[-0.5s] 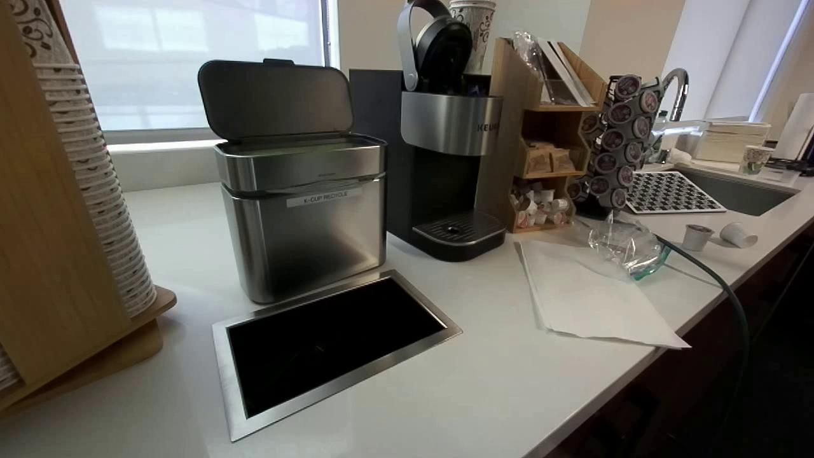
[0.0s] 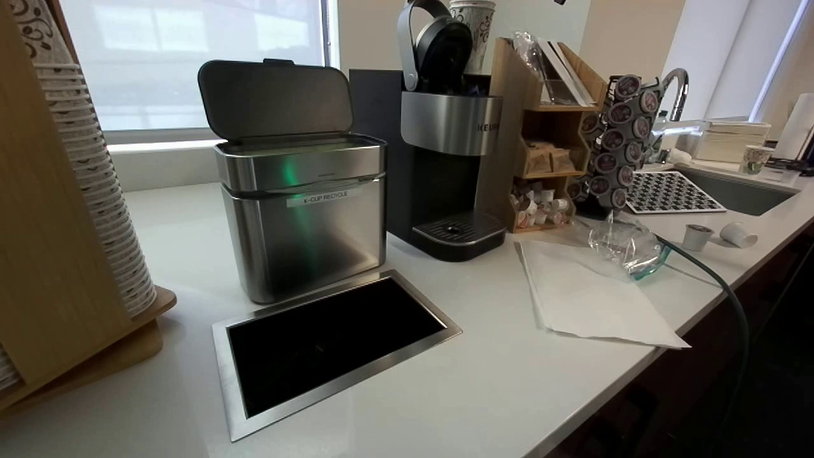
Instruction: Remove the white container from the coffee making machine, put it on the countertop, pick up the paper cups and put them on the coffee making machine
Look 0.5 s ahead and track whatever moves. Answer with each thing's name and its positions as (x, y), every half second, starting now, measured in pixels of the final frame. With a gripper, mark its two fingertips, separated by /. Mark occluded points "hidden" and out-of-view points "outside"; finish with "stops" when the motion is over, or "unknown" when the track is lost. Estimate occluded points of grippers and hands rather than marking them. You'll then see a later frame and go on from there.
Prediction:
gripper: (560, 3)/outside (577, 10)/outside

